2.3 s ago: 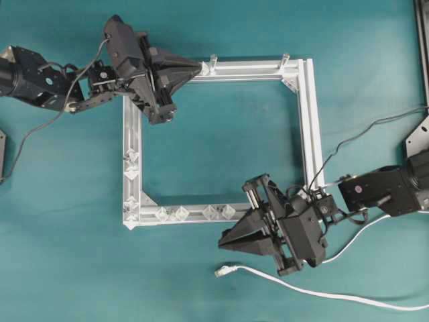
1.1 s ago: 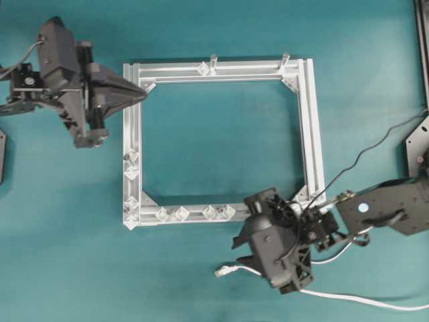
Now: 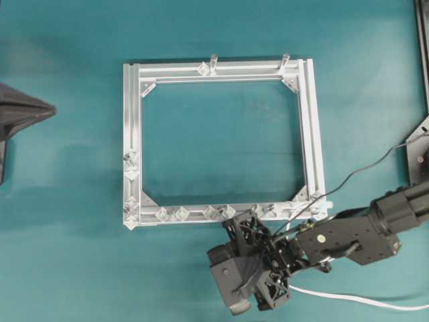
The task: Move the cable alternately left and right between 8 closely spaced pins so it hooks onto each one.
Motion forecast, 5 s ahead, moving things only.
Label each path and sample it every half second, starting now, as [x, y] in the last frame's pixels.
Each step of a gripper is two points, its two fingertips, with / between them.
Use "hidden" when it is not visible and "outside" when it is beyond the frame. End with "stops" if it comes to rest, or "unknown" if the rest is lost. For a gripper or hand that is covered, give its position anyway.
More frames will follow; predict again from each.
white cable: [343, 272] [343, 272] [343, 272] [343, 272] [348, 272] [350, 267] [351, 261] [349, 261] [348, 260] [347, 249] [345, 243]
robot's left gripper: [45, 100]/[46, 109] [34, 104]/[35, 114] [36, 106]/[37, 115] [36, 105]/[36, 115] [36, 105]/[36, 115] [36, 105]/[36, 115] [35, 102]/[36, 112] stops
robot's right gripper: [226, 284]/[219, 264] [220, 287]/[213, 267] [221, 280]/[218, 271] [223, 279]/[221, 270] [239, 266]/[240, 256] [278, 223]/[284, 216] [284, 198]/[291, 193] [283, 200]/[291, 196] [283, 200]/[291, 197] [279, 176]/[287, 174] [277, 159]/[285, 157]

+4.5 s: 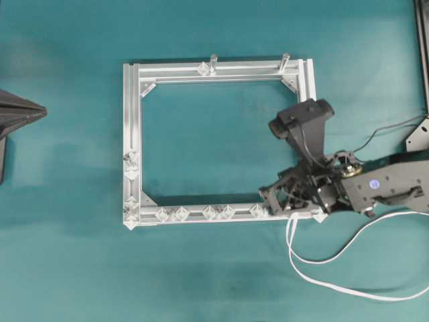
white cable: [347, 249] [346, 243] [339, 240] [337, 242] [340, 248] [341, 249] [343, 251] [343, 251] [343, 249] [341, 245] [338, 241]
robot's right gripper: [280, 178]/[288, 175] [278, 159]/[286, 157] [249, 155]/[257, 153] [236, 158]/[244, 156] [234, 187]/[242, 185] [235, 195]/[243, 193] [235, 196]/[244, 194] [234, 197]/[243, 195] [242, 217]/[250, 216] [235, 237]/[243, 236] [217, 239]/[226, 237]

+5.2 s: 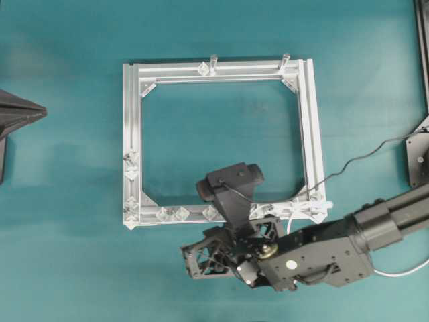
white cable: [335, 240] [333, 238] [333, 237] [334, 235] [334, 235] [334, 235] [330, 232] [325, 228] [318, 227] [314, 226] [314, 228]
robot's right gripper: [206, 235]/[215, 233] [194, 237]/[203, 235] [190, 218]/[199, 216] [189, 206]/[198, 204] [189, 204]/[198, 202] [189, 203]/[198, 201] [185, 180]/[194, 178] [180, 165]/[189, 163] [158, 160]/[167, 158] [141, 161]/[150, 159] [138, 179]/[146, 176]

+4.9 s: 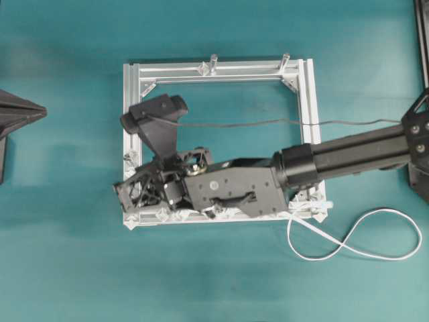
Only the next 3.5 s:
white cable: [314, 227] [314, 229] [314, 230] [314, 230] [314, 231] [311, 231] [306, 231] [302, 231]
robot's right gripper: [140, 172]/[149, 170] [129, 191]/[138, 189] [132, 202]/[141, 199] [133, 202]/[142, 199] [133, 202]/[142, 199] [135, 221]/[144, 218] [137, 239]/[146, 236] [123, 235]/[132, 232]

